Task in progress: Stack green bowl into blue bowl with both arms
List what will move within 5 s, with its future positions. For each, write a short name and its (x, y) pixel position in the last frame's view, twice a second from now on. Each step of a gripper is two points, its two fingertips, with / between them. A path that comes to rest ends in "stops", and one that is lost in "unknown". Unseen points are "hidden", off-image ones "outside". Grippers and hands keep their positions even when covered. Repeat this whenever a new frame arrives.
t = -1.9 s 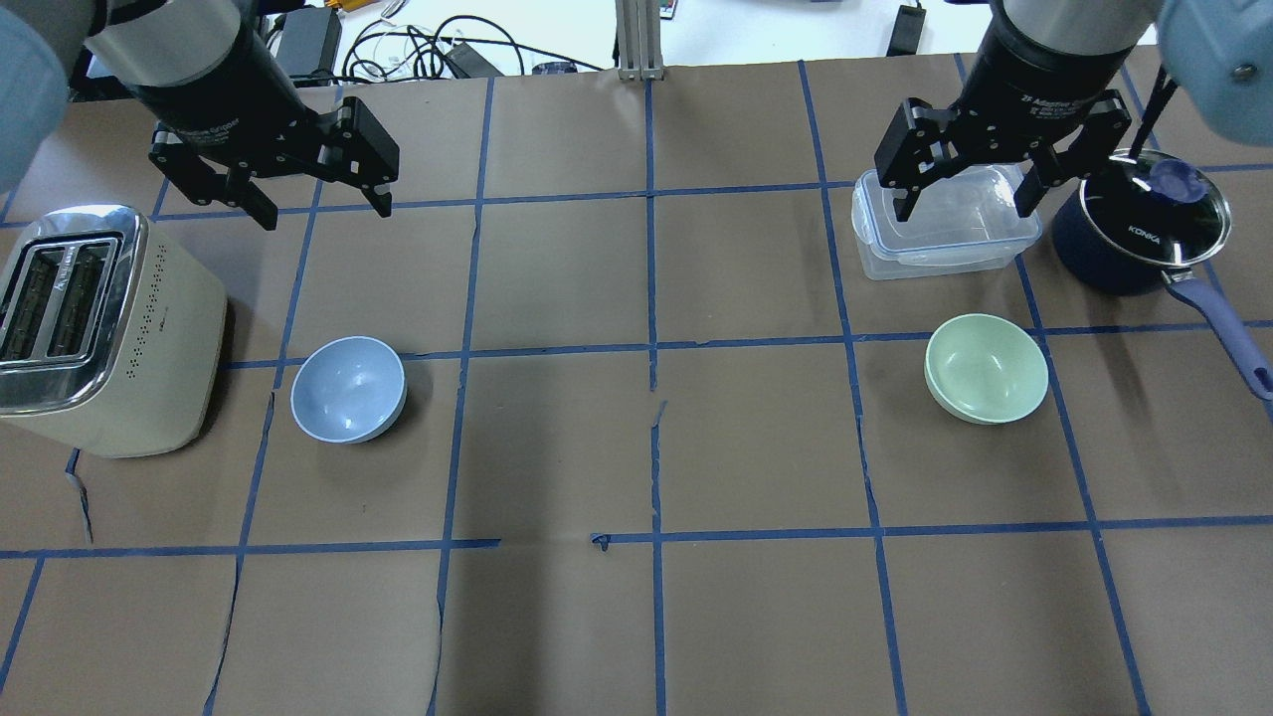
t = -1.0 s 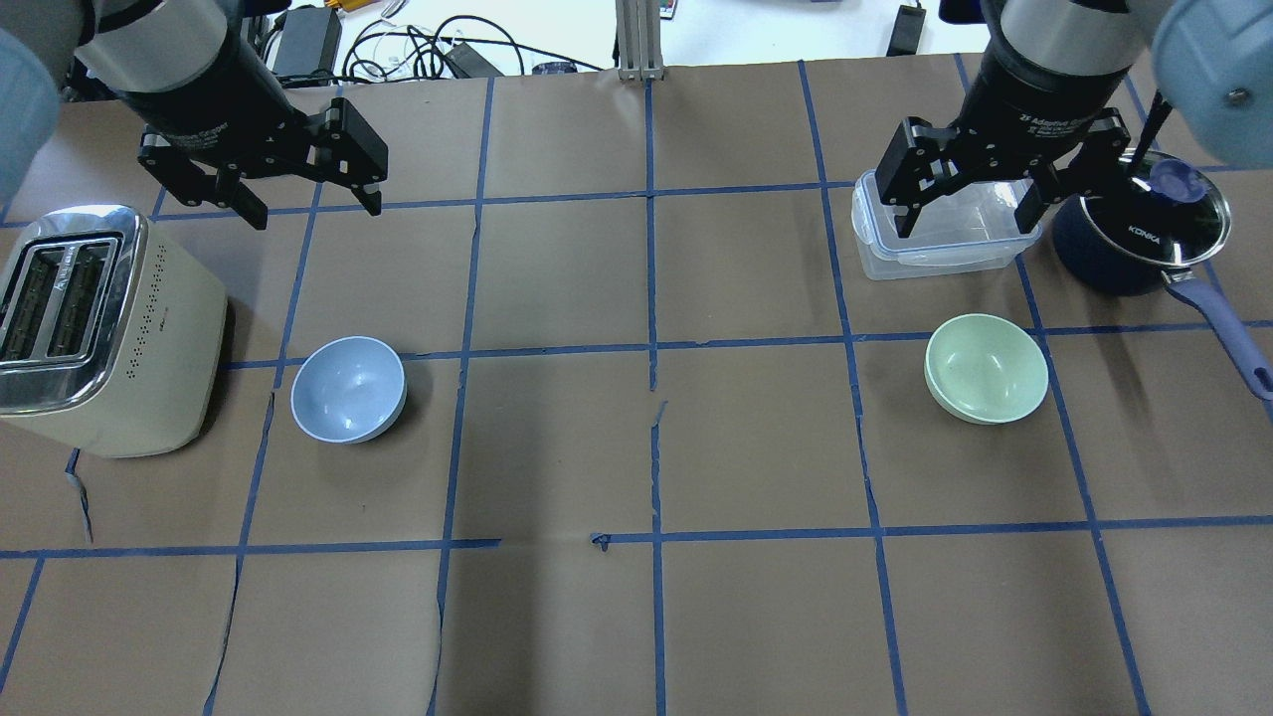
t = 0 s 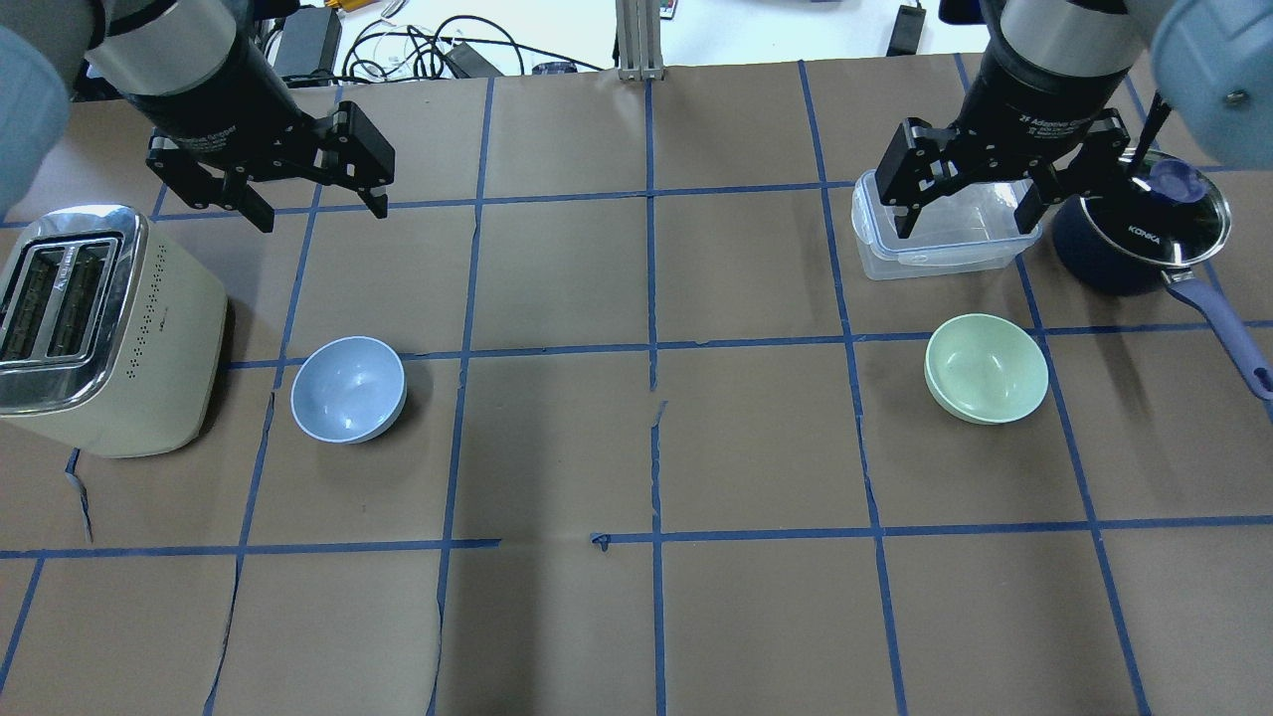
blue bowl: (348, 390) (348, 390) (348, 390) (348, 390) (348, 390) (366, 388) (397, 379) (486, 366) (581, 362) (639, 372) (656, 384)
robot's left gripper: (270, 227)/(377, 214) (270, 228)/(377, 216) (245, 246)/(348, 238) (242, 341)/(325, 330) (270, 399)/(345, 390) (304, 405)/(341, 401) (349, 392)/(352, 391) (433, 385)/(436, 384) (540, 382)/(544, 381) (593, 401)/(596, 399) (610, 413)/(614, 410)
robot's right gripper: (904, 229)/(1014, 226) (904, 230)/(1014, 226) (905, 230)/(1015, 226) (924, 225)/(1033, 224) (1034, 213)/(1142, 222) (1056, 248)/(1150, 257) (1017, 305)/(1098, 311) (1002, 330)/(1078, 336) (1001, 345)/(1075, 350) (996, 349)/(1057, 354) (1013, 354)/(1032, 355)

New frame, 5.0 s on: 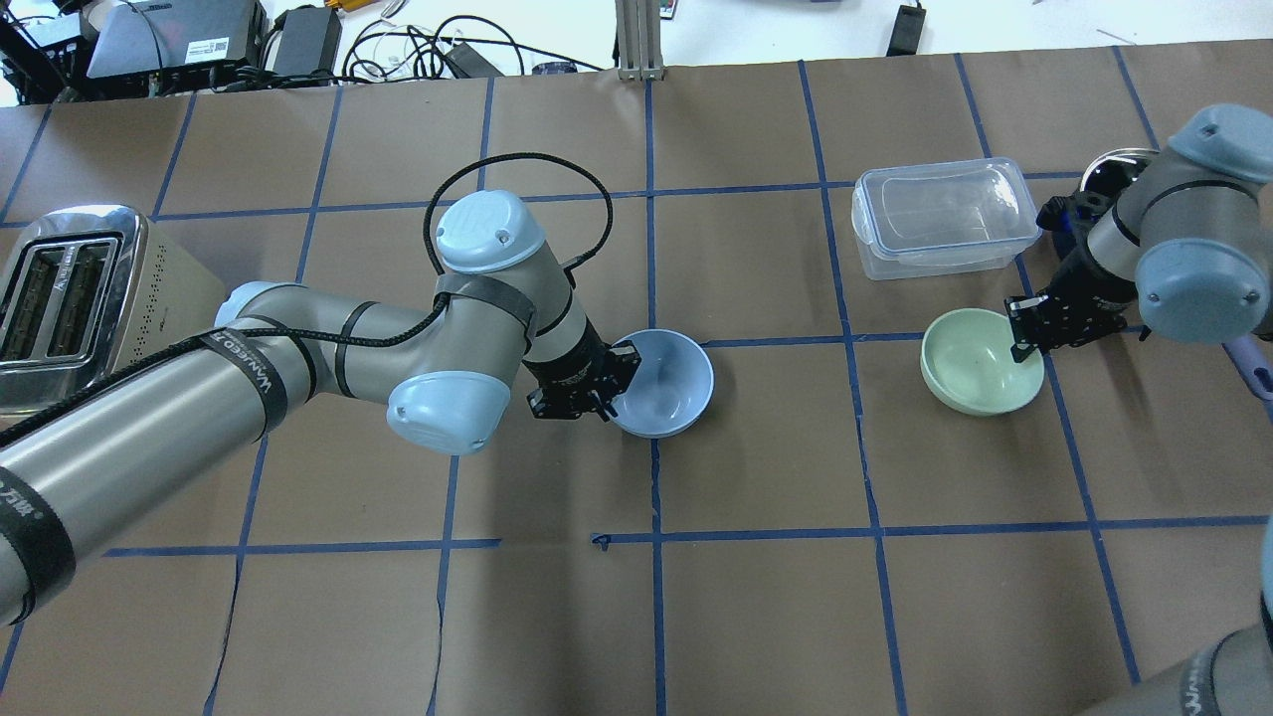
green bowl: (983, 362) (983, 345) (994, 306) (907, 272) (756, 284) (701, 332) (660, 368) (658, 375) stops
robot's left gripper: (610, 413)/(614, 410) (593, 416)/(632, 395) (465, 331)/(533, 313) (249, 241)/(340, 242) (270, 207)/(364, 204) (276, 191)/(380, 196) (268, 190)/(371, 194) (271, 191)/(373, 194) (273, 193)/(375, 196) stops
robot's right gripper: (1013, 354)/(1032, 355) (1027, 348)/(1031, 349) (1040, 311)/(1044, 312) (958, 279)/(962, 279) (814, 296)/(818, 296) (731, 349)/(735, 349) (717, 377)/(721, 377) (713, 381)/(717, 382) (698, 369)/(726, 373) (700, 310)/(776, 322) (794, 224)/(882, 235)

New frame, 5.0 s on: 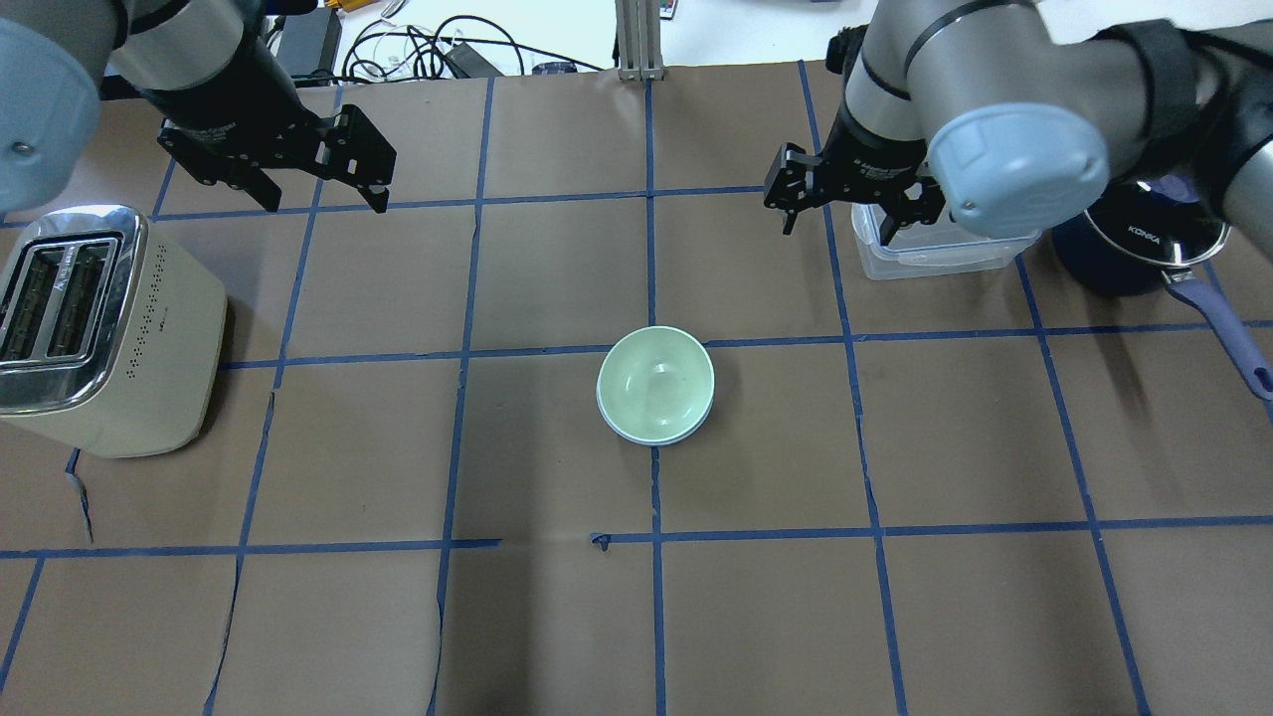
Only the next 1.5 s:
robot's right gripper: (794, 224)/(882, 235) (875, 197)/(983, 205) (861, 206)/(970, 212) (869, 199)/(979, 203)

